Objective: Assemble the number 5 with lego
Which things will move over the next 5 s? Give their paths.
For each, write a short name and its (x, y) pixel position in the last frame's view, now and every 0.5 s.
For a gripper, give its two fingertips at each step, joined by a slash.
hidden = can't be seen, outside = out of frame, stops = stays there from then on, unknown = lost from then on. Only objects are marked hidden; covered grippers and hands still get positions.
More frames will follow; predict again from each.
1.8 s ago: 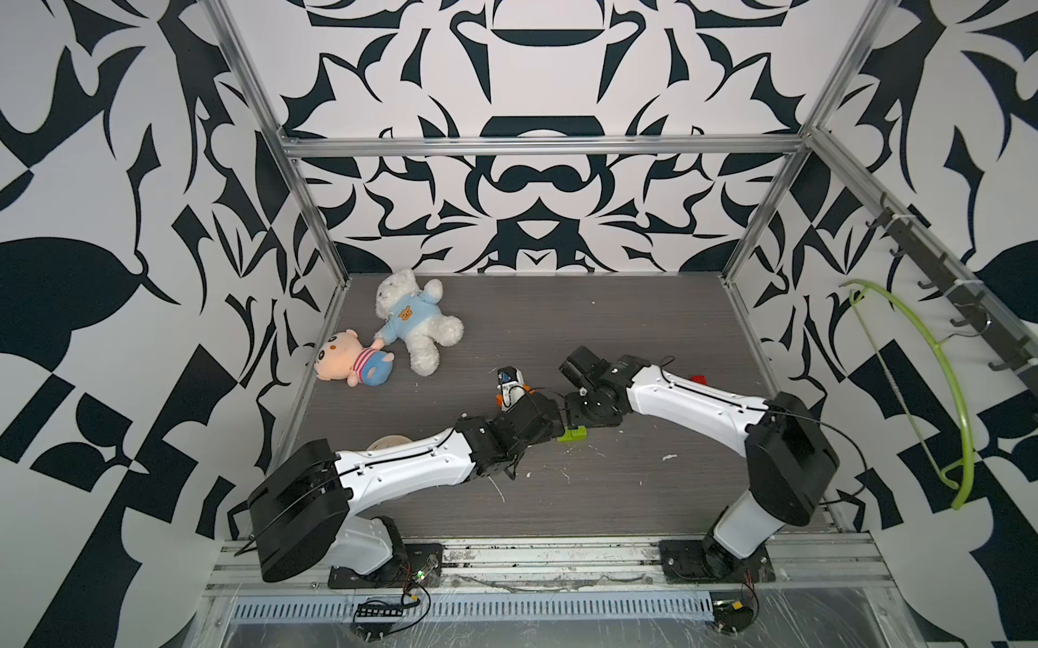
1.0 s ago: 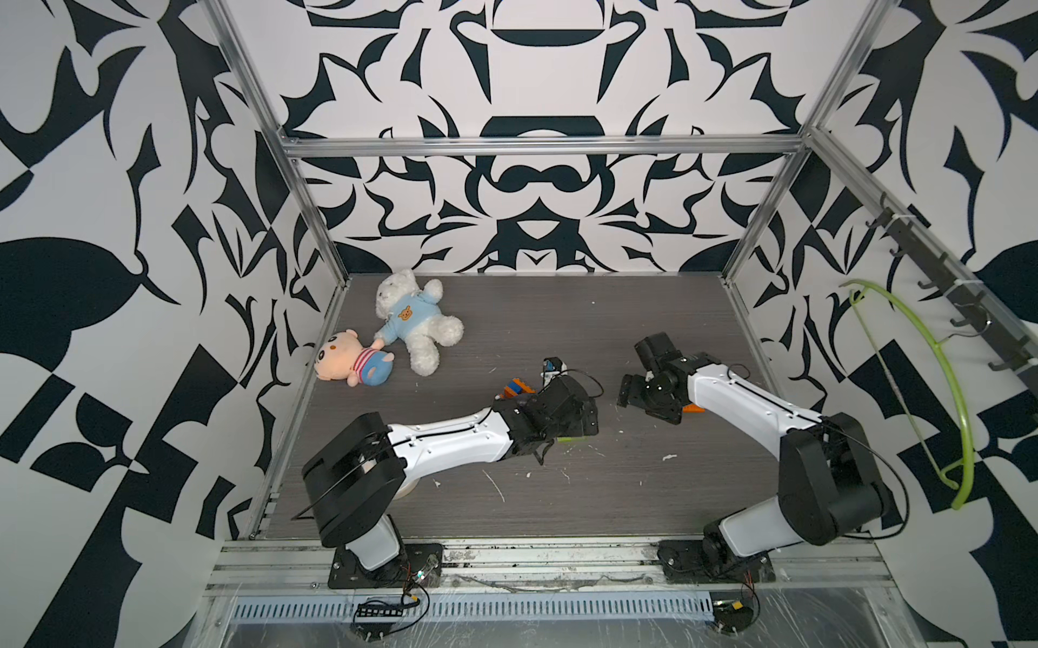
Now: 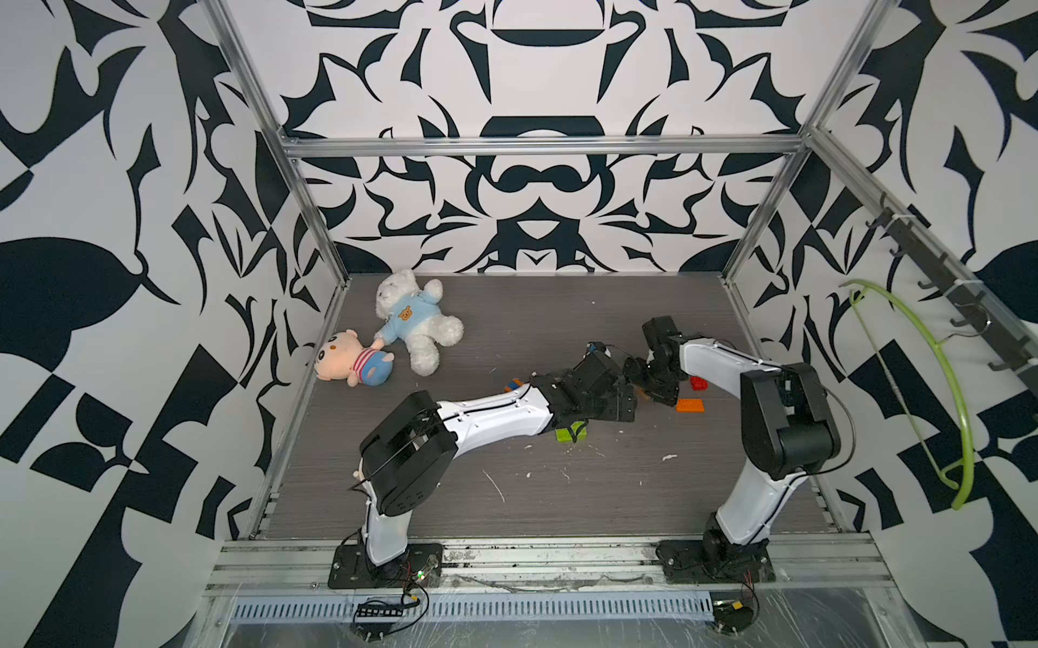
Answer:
light brown lego brick: (644, 389) (642, 388) (641, 387) (639, 387) (639, 393) (630, 404) (625, 409) (624, 410) (624, 410) hidden hidden
robot's left gripper: (595, 399)/(636, 402) (594, 400)/(635, 402) (592, 401)/(632, 403) (588, 405)/(629, 407) (588, 404)/(629, 406) (572, 406)/(613, 406) (571, 406)/(612, 406) (571, 406)/(612, 406) (572, 406)/(613, 407) (571, 406)/(612, 407) (537, 421)/(578, 418)
robot's right gripper: (622, 385)/(655, 399) (622, 385)/(653, 395) (621, 384)/(654, 394) (623, 382)/(652, 394) (623, 384)/(649, 393) (605, 409)/(637, 410) (605, 408)/(639, 416) (606, 406)/(639, 414) (607, 405)/(637, 412) (611, 403)/(637, 408) (599, 438)/(627, 438)

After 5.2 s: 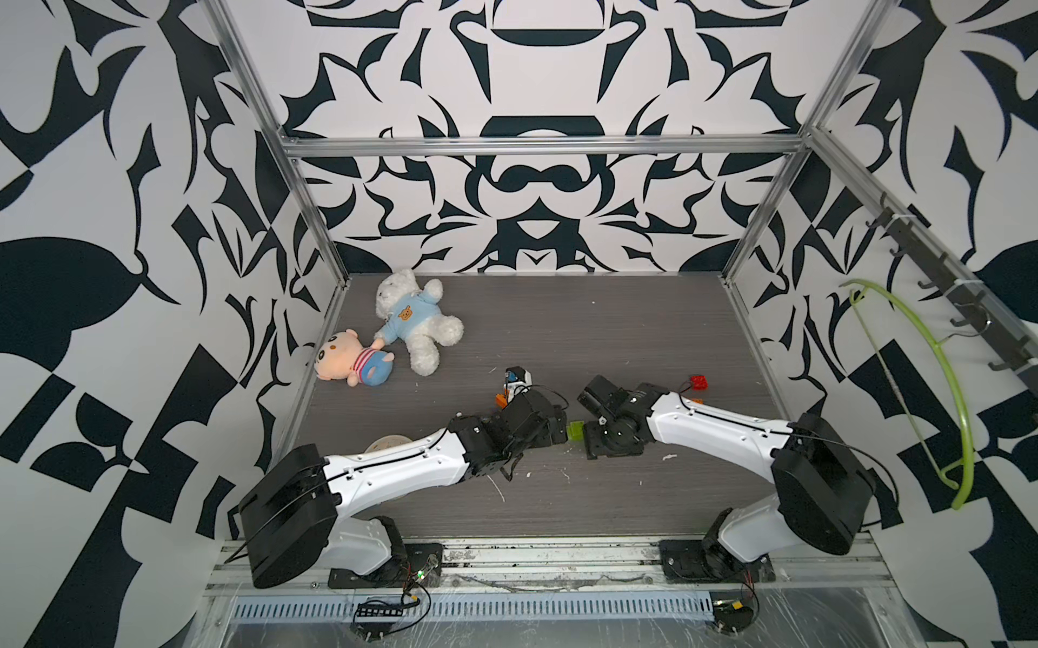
small red lego brick: (697, 382) (697, 382) (697, 382) hidden (697, 382) (696, 382) (692, 382) (684, 383) (675, 384) (657, 393) (639, 415)
robot's left gripper: (523, 421)/(564, 416) (505, 415)/(546, 406) (503, 416)/(544, 408) (562, 400)/(603, 399) (608, 399)/(648, 402) (618, 404)/(657, 407) (618, 405)/(658, 408) (618, 405)/(658, 408) (616, 405)/(656, 408) (586, 402)/(627, 404) (565, 411)/(605, 410)
robot's right gripper: (590, 449)/(617, 448) (575, 465)/(602, 462) (578, 457)/(616, 454) (644, 400)/(681, 414) (674, 372)/(705, 390) (677, 362)/(704, 377) (675, 367)/(698, 379) (674, 377)/(694, 386) (676, 382)/(690, 387) (648, 385)/(661, 388) (627, 415)/(642, 417)

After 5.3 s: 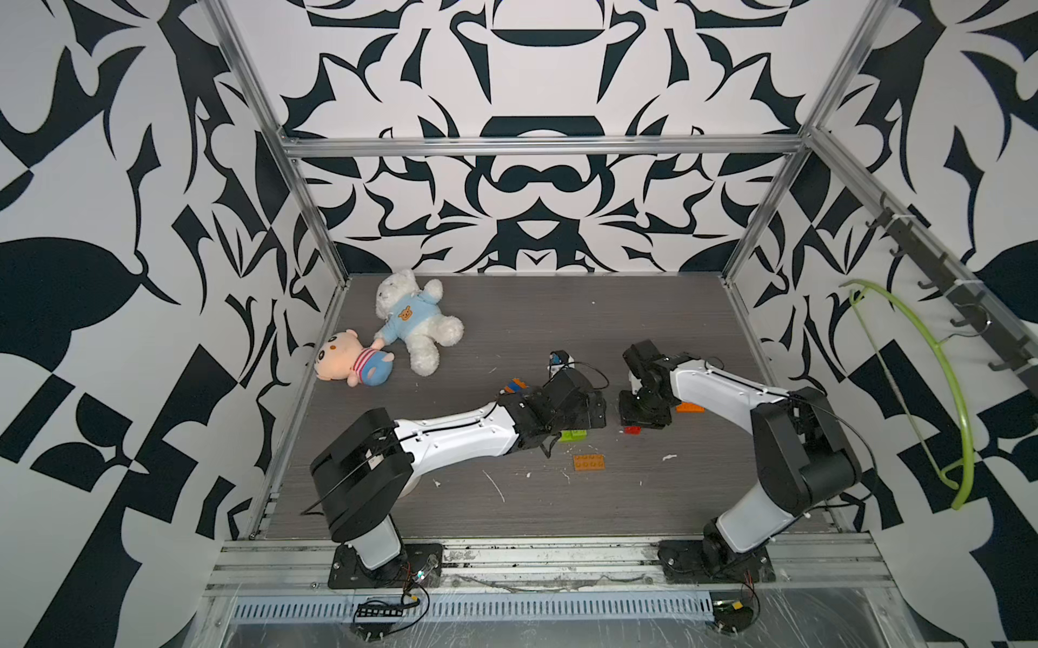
robot's left gripper: (564, 406)/(605, 404) (563, 406)/(604, 403) (564, 406)/(604, 403) (564, 406)/(605, 404) (564, 407)/(605, 404) (566, 406)/(606, 404) (565, 406)/(606, 403) (565, 406)/(605, 403) (565, 406)/(605, 403) (565, 406)/(605, 403) (530, 420)/(570, 415)
robot's right gripper: (622, 423)/(641, 425) (623, 424)/(641, 425) (623, 427)/(642, 428) (624, 427)/(641, 428) (624, 428)/(642, 428) (625, 427)/(640, 428) (621, 434)/(637, 435) (618, 443)/(637, 443) (618, 442)/(636, 442) (620, 441)/(634, 441) (603, 450)/(617, 450)

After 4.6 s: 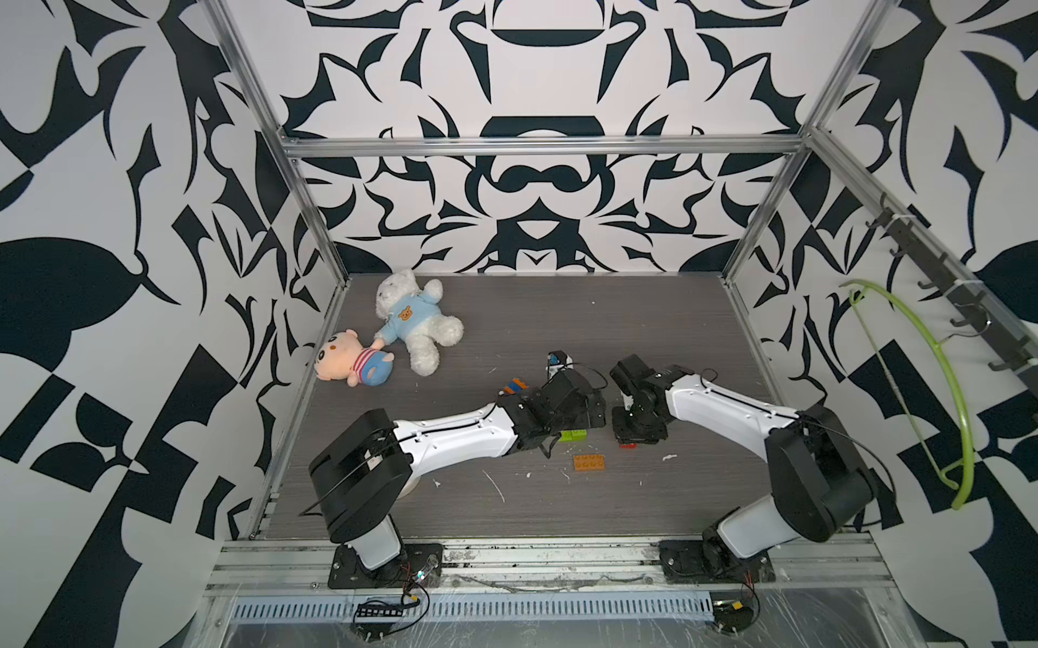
robot's left gripper: (563, 407)/(604, 403) (520, 423)/(561, 417) (497, 426)/(537, 415) stops
robot's right gripper: (620, 440)/(634, 440) (597, 455)/(612, 454) (578, 460)/(592, 459) stops

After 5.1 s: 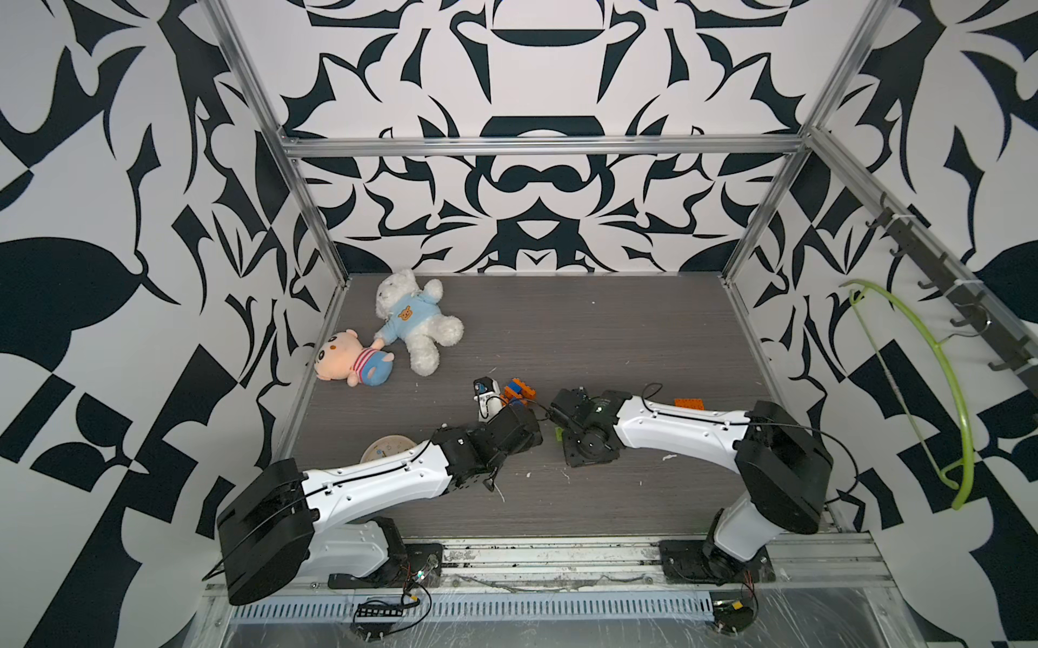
bright orange lego brick: (689, 405) (689, 405) hidden (689, 405) (689, 405) (687, 405) (681, 406) (673, 408) (674, 409) (673, 410) (663, 415)
robot's left gripper: (493, 428)/(534, 417) (498, 423)/(539, 413) (543, 408)/(585, 405) (609, 406)/(651, 411) (628, 420)/(669, 428) (622, 420)/(663, 429) (613, 417)/(654, 426) (609, 415)/(651, 422) (609, 414)/(651, 422) (609, 414)/(650, 421) (591, 415)/(633, 422)
robot's right gripper: (575, 457)/(591, 455) (576, 440)/(609, 436) (630, 403)/(665, 409) (678, 390)/(708, 408) (680, 382)/(707, 401) (675, 382)/(701, 400) (666, 390)/(693, 407) (660, 400)/(693, 414) (656, 405)/(691, 419) (660, 406)/(687, 416) (643, 414)/(669, 420)

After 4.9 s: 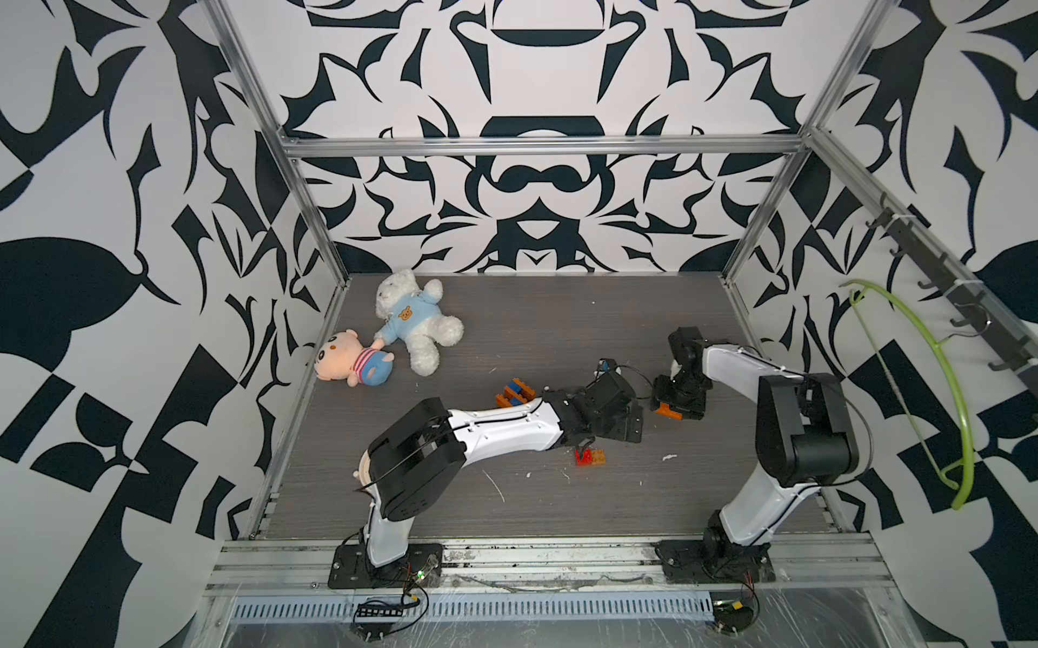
bright orange lego brick: (670, 410) (641, 433) (634, 442) (633, 444) (633, 444) (632, 444) (631, 444) (631, 444) (633, 443) (636, 444) (616, 441)
robot's left gripper: (600, 414)/(642, 422) (551, 420)/(594, 421) (543, 418)/(585, 417) (542, 418)/(585, 417) (542, 418)/(585, 417) (543, 418)/(586, 417) (544, 419)/(586, 418) (544, 419)/(586, 418) (544, 419)/(587, 418) (544, 420)/(586, 419) (527, 433)/(568, 428)
robot's right gripper: (652, 409)/(679, 417) (622, 437)/(650, 438) (614, 446)/(645, 446) (614, 446)/(649, 446) (614, 446)/(646, 446) (613, 446)/(647, 446) (610, 441)/(645, 443) (611, 440)/(645, 441) (613, 442)/(646, 444) (617, 444)/(645, 445) (598, 439)/(626, 438)

